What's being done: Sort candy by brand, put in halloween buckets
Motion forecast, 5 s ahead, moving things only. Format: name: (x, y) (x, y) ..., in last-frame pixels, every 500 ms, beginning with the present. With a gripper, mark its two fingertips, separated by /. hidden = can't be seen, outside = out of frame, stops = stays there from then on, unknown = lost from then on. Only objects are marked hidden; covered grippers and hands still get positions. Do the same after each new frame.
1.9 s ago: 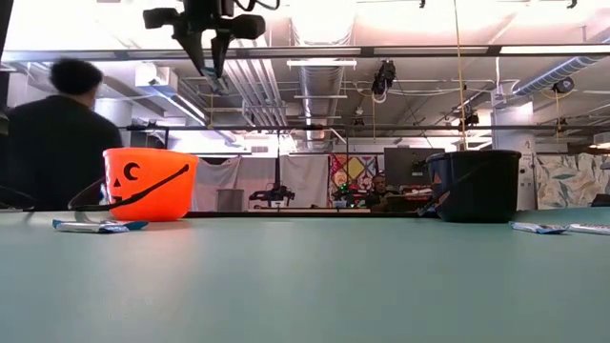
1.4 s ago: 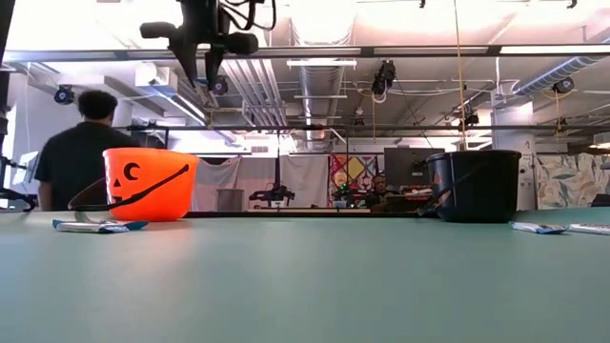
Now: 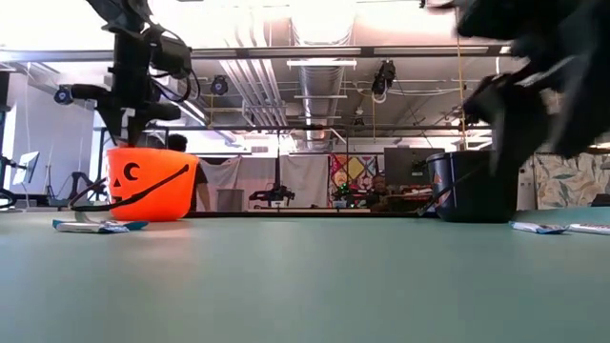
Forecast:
orange pumpkin bucket: (151, 184) (151, 184) (149, 184) (144, 183) (148, 182) (166, 183) (173, 183) stops
white and blue candy bar: (90, 227) (90, 227) (90, 227) (90, 227) (90, 227) (90, 227) (92, 227) (95, 227) (99, 228) (144, 230) (177, 232)
robot's left gripper: (118, 145)/(129, 147) (149, 139)/(160, 140) (150, 170)/(159, 172) (135, 188)/(146, 192) (146, 175)/(164, 181) (172, 133)/(187, 139) (168, 86)/(179, 84) (99, 185)/(97, 189) (102, 232)/(107, 235) (168, 202)/(170, 198) (172, 246)/(176, 250)
robot's right gripper: (564, 146)/(510, 167) (441, 169)/(419, 179) (496, 192)/(465, 198) (508, 148)/(482, 160) (501, 105)/(475, 124) (488, 109)/(466, 125) (512, 120)/(485, 137) (525, 105)/(492, 132) (549, 127)/(511, 150) (519, 117)/(488, 139) (496, 84)/(470, 112)

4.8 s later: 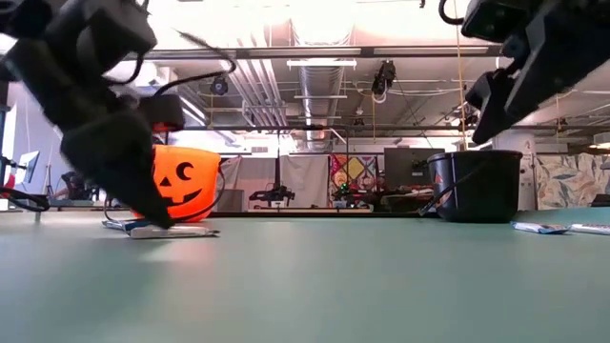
orange pumpkin bucket: (174, 183) (182, 183) (189, 183) stops
white and blue candy bar: (172, 232) (186, 232) (200, 232) (209, 232) (208, 230) (205, 228) (205, 228) (207, 228) (208, 229) (196, 215) (180, 180)
white and blue candy bar: (127, 225) (137, 225) (147, 226) (152, 226) (152, 226) (152, 226) (152, 226) (152, 226) (146, 226) (136, 226) (126, 226)
white and blue candy bar: (541, 228) (553, 228) (564, 228) stops
robot's left gripper: (170, 229)/(172, 230) (176, 253)/(182, 262) (189, 253)/(200, 262) (196, 261)/(199, 264) (211, 225)/(212, 227) (210, 212)/(213, 213) (224, 221)/(224, 227) (228, 232)/(226, 236) (215, 253)/(212, 256) (203, 238)/(200, 239) (208, 201)/(207, 201)
robot's right gripper: (508, 110)/(481, 133) (463, 22)/(437, 58) outside/(402, 13) outside outside/(361, 23) (356, 156)/(350, 160) (346, 158)/(342, 166) (354, 166)/(352, 175) (390, 155)/(382, 166) (358, 3)/(355, 29) outside

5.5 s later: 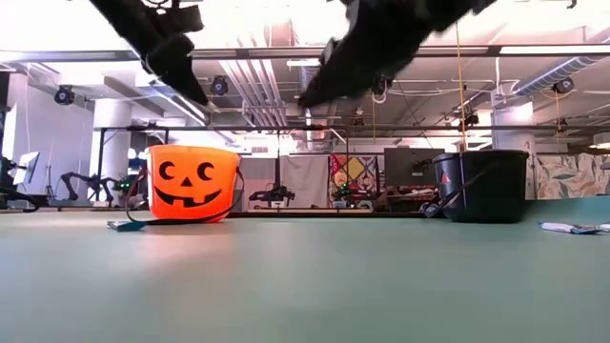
robot's left gripper: (204, 103)/(206, 104) (181, 146)/(187, 147) (184, 184)/(190, 185) (181, 174)/(197, 175) (225, 103)/(248, 94) (276, 40)/(304, 19) (399, 82)/(455, 48) (551, 194)/outside (544, 195)/(608, 186) outside outside
robot's right gripper: (323, 87)/(315, 98) (363, 123)/(349, 132) outside outside outside outside outside outside outside outside outside

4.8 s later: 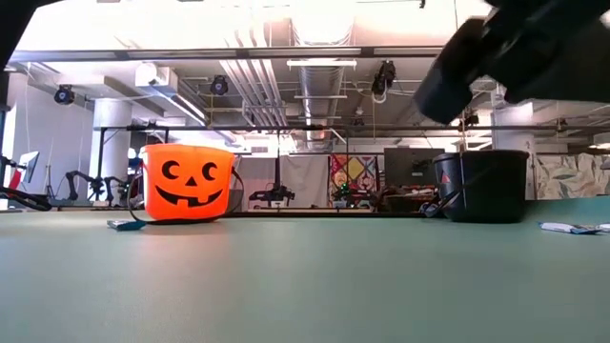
white and blue candy bar: hidden hidden hidden (496, 270) (425, 263) (355, 257) (356, 257) (360, 256) (323, 247) (262, 127) (223, 122)
robot's left gripper: outside outside outside (511, 280)/(550, 297) (368, 172)/(400, 187) (335, 177)/(364, 192) (368, 246)/(411, 258) (350, 297)/(382, 317) (362, 277)/(377, 284) (279, 101)/(286, 98) (232, 115)/(238, 115)
robot's right gripper: outside outside outside outside outside outside outside outside outside (439, 93)/(439, 93) (479, 62)/(479, 62)

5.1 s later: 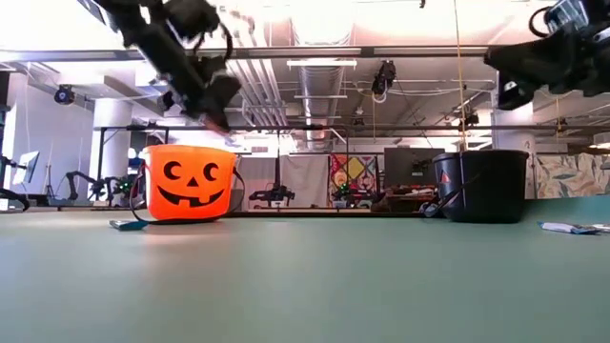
orange pumpkin bucket: (190, 183) (190, 183) (192, 183) (184, 182) (177, 181) stops
white and blue candy bar: (129, 225) (129, 225) (129, 225) (129, 225) (129, 225) (129, 225) (129, 225) (129, 225) (127, 225) (121, 225) (116, 226)
robot's left gripper: (222, 129)/(227, 129) (203, 157)/(210, 157) (212, 181)/(220, 181) (218, 173)/(226, 174) (185, 184)/(193, 186) (182, 177)/(193, 180) (208, 101)/(228, 98) (165, 144)/(202, 130) (129, 214)/(173, 208) (118, 219)/(164, 217) (89, 223)/(139, 227)
robot's right gripper: (488, 59)/(488, 59) (502, 93)/(502, 94) (502, 95)/(502, 95) (501, 96)/(501, 96) (491, 98)/(491, 98) stops

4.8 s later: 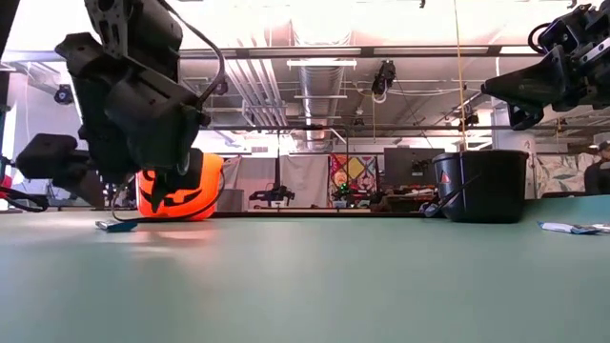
white and blue candy bar: (116, 226) (118, 226) (131, 225) (158, 178) (186, 122) hidden hidden hidden hidden hidden hidden
black bucket: (482, 186) (482, 186) (482, 186) (482, 186) (482, 186) (482, 186) (482, 186) (482, 186) (482, 186) (475, 186) (466, 186)
white and blue candy bar: (569, 228) (569, 228) (573, 228) (579, 228) (583, 228) (583, 228) (583, 228) (583, 228) (583, 228) (571, 228) (556, 228)
robot's left gripper: (105, 208)/(153, 210) (99, 233)/(146, 236) (134, 237)/(152, 238) (156, 211)/(172, 213) (190, 109)/(200, 111) (190, 164)/(199, 164) (184, 171)/(199, 171) (224, 97)/(244, 97) (345, 146)/(376, 136) (303, 228)/(333, 234) (197, 205)/(217, 223)

